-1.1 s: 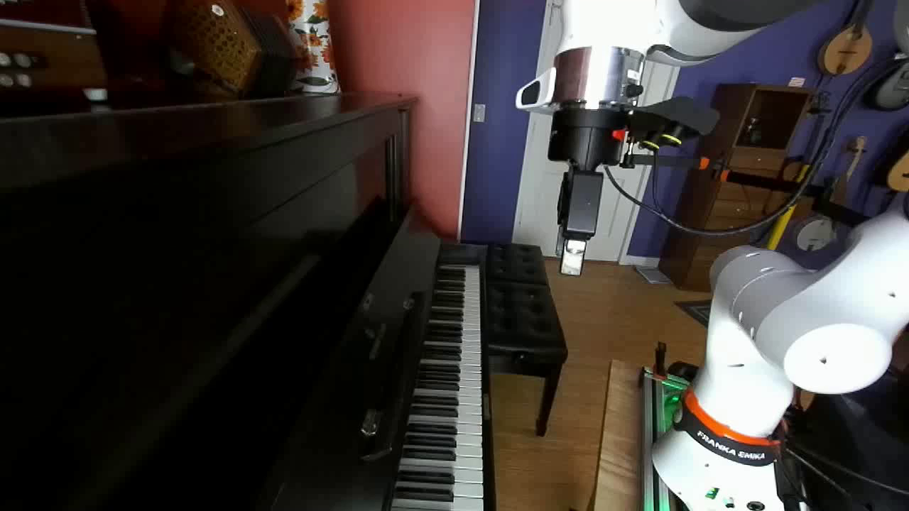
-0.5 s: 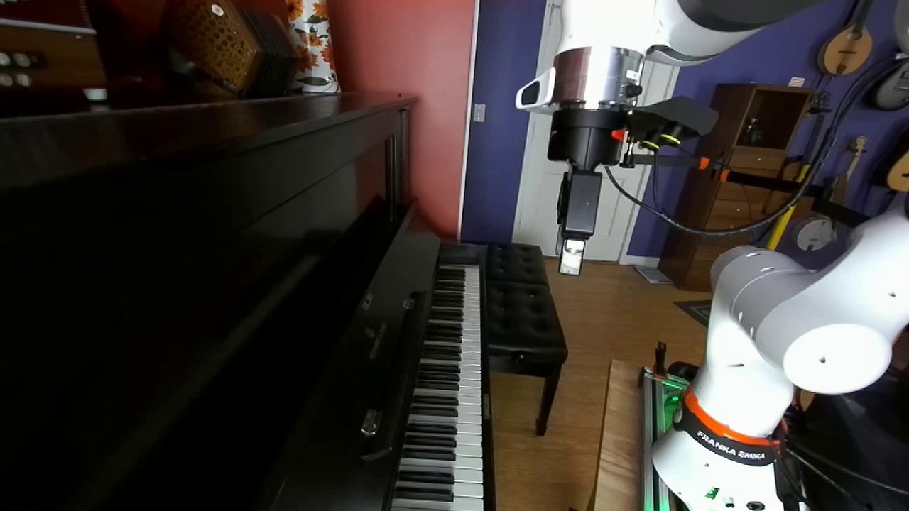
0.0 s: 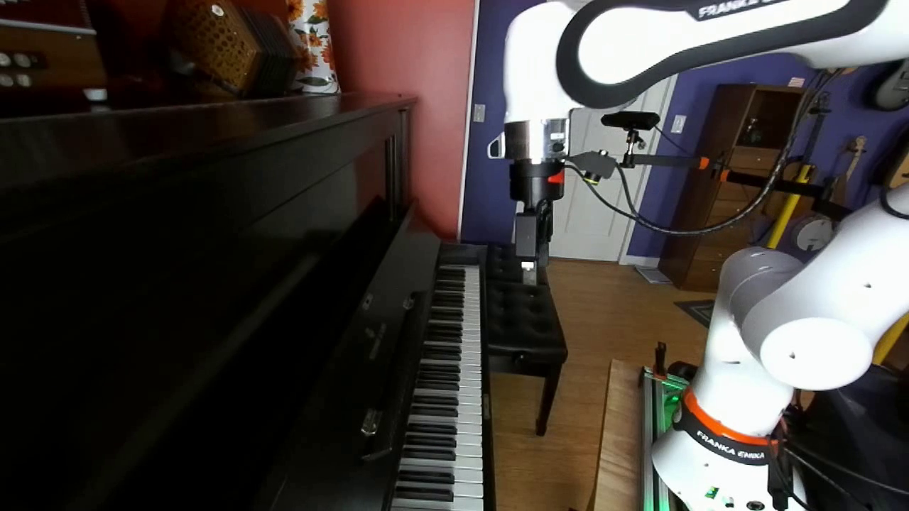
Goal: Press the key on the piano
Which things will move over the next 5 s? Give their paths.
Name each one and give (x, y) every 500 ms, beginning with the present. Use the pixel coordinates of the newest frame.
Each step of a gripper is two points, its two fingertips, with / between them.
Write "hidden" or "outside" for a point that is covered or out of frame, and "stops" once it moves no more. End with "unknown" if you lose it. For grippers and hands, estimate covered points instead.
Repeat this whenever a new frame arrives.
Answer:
gripper: (541, 266)/(531, 284) (508, 291)/(500, 309) (504, 293)/(495, 312) (486, 291)/(483, 314) (480, 308)/(484, 330) (481, 313)/(485, 335) (476, 312)/(481, 333) (471, 323)/(473, 331) (470, 331)/(470, 331) stops

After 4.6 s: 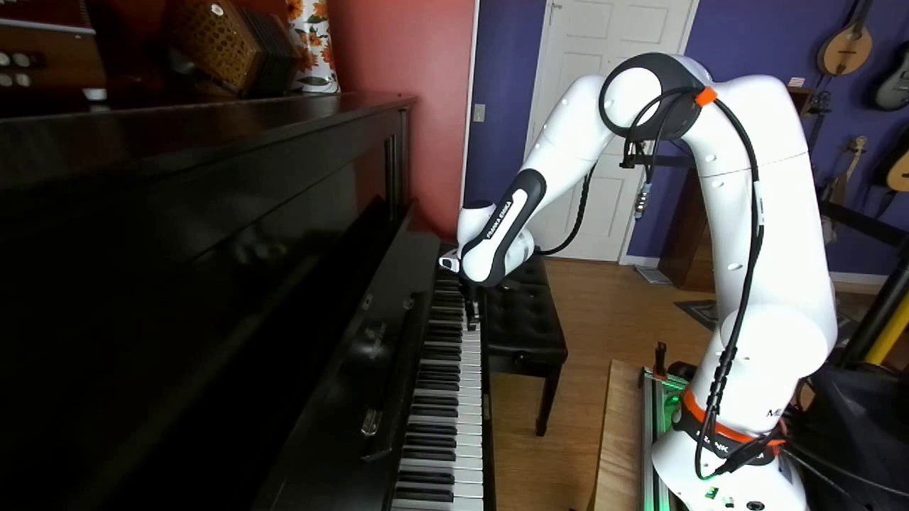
gripper: (471, 331)/(471, 331) (472, 333)/(472, 333) (472, 334)/(472, 334) (472, 335)/(473, 335) (473, 337)/(474, 337) (473, 337)/(474, 337) (471, 334)/(471, 334) (466, 320)/(467, 324) (463, 301)/(467, 317) (462, 276)/(467, 299) (465, 251)/(469, 276)

